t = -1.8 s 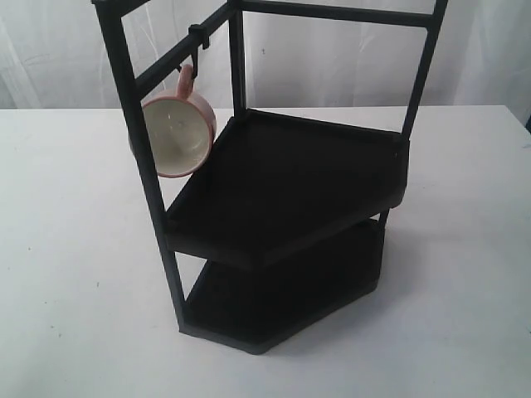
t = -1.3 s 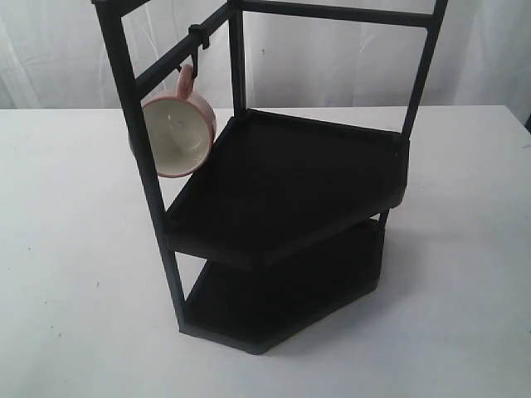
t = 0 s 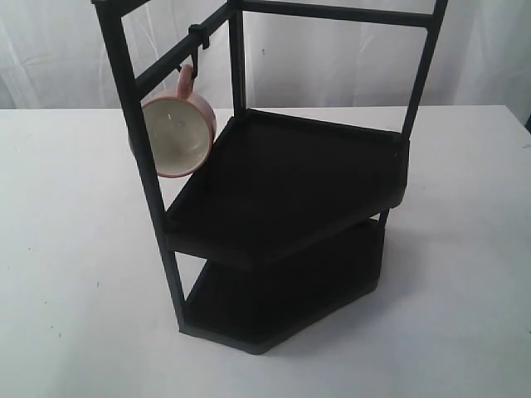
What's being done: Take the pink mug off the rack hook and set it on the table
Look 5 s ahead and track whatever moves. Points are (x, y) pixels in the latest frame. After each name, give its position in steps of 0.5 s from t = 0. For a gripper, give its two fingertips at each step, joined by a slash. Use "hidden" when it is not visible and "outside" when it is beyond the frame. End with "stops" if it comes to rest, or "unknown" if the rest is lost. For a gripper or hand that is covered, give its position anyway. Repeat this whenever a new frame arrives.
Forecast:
robot's left gripper: outside (83, 222)/(86, 224) (70, 119)/(74, 120) (62, 92)/(93, 103) (102, 111)/(134, 125) (101, 115)/(134, 131) (123, 134)/(153, 149) (113, 130)/(145, 143) (117, 125)/(149, 140) (132, 112)/(163, 127) (138, 111)/(159, 119)

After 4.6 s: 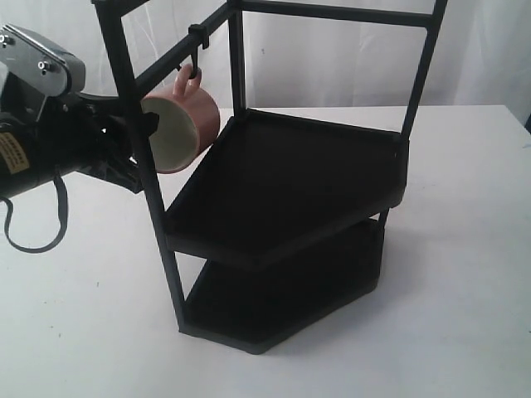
pink mug: (176, 127) (174, 123) (176, 121) (169, 111) (130, 114) (71, 153) (45, 131) (65, 163) (129, 204) (147, 213) (147, 230)
black two-tier rack: (274, 187) (275, 188) (277, 189) (277, 189) (269, 192) (270, 192) (270, 192) (270, 192) (282, 196) stops
robot's left gripper: (133, 109)/(164, 123) (142, 111)/(153, 116) (142, 112)/(151, 116) (132, 94)/(142, 97) (86, 90)/(97, 95) (25, 129)/(37, 134) outside (22, 147)/(34, 149) (109, 189)/(117, 192) (130, 198)/(138, 201) (130, 212)/(138, 215)

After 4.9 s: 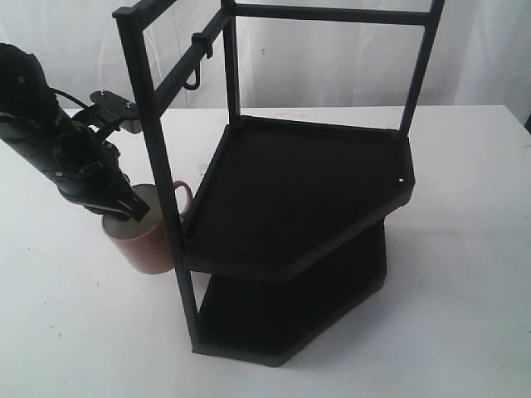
pink mug: (146, 228) (149, 236) (150, 239) (151, 242) stops
robot's left gripper: (130, 212)/(137, 215) (133, 221)/(141, 224) (129, 223)/(147, 231) (115, 171)/(143, 180) (61, 204)/(65, 205) outside outside outside outside outside outside

